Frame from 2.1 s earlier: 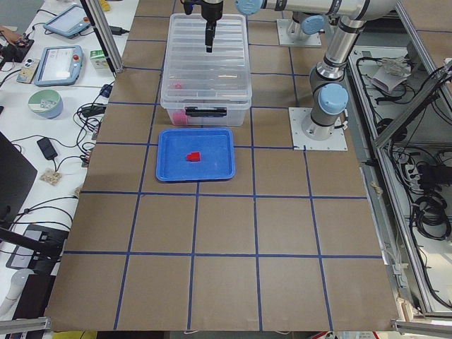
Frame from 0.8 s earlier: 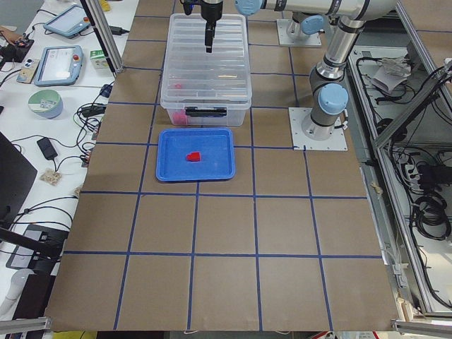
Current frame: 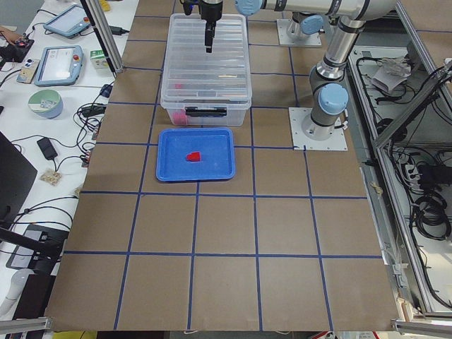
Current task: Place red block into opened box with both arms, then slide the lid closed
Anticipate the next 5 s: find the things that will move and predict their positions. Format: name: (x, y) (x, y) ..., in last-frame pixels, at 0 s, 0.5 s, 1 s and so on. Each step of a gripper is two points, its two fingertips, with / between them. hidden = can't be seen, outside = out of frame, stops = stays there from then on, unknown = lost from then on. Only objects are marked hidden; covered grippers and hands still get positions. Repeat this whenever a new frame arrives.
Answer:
red block: (194, 157) (194, 157) (194, 157) (194, 157) (194, 157) (194, 157) (194, 157) (194, 157) (193, 156) (187, 148) (186, 120)
clear plastic lid: (207, 57) (207, 47) (208, 37) (208, 31) stops
robot's left gripper: (209, 53)/(211, 40) (209, 53)/(211, 39) (208, 53)/(211, 39) (207, 53)/(210, 39) (203, 83)/(203, 67) (198, 132)/(199, 115) (196, 159)/(197, 142) (199, 164)/(199, 147) (201, 162)/(201, 151) (196, 156)/(196, 150) (194, 128)/(194, 121)
robot's right gripper: (203, 20)/(204, 10) (202, 10)/outside (202, 4)/outside (203, 1)/outside outside outside outside stops

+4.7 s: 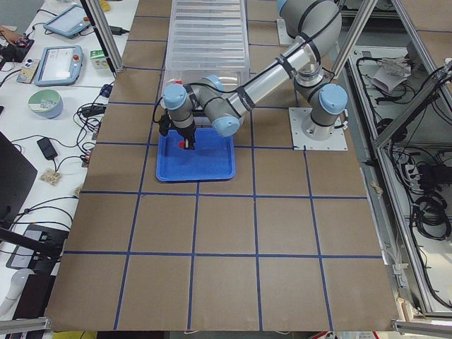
red block: (185, 145) (187, 108) (193, 95) (203, 96) (208, 96) hidden hidden hidden hidden hidden hidden
clear plastic lid: (208, 30) (208, 30) (208, 30) (208, 30) (208, 30) (208, 30) (208, 30) (208, 30) (208, 31) (208, 35) (208, 40)
robot's left gripper: (193, 148)/(194, 142) (195, 116)/(196, 110) (203, 85)/(204, 80) (212, 94)/(213, 89) (215, 103)/(215, 98) (216, 109)/(217, 104) (210, 108)/(210, 97) (203, 85)/(205, 71) (206, 63)/(208, 49) (210, 60)/(212, 46) (210, 60)/(212, 46)
robot's right gripper: outside outside outside outside outside outside outside outside outside outside (210, 3)/outside

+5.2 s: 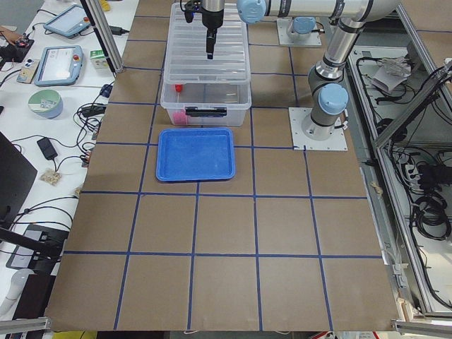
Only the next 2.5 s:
clear plastic lid: (208, 42) (207, 48) (207, 53) (207, 57) stops
robot's right gripper: (209, 7)/outside (208, 14)/(206, 4) (202, 6)/outside outside stops

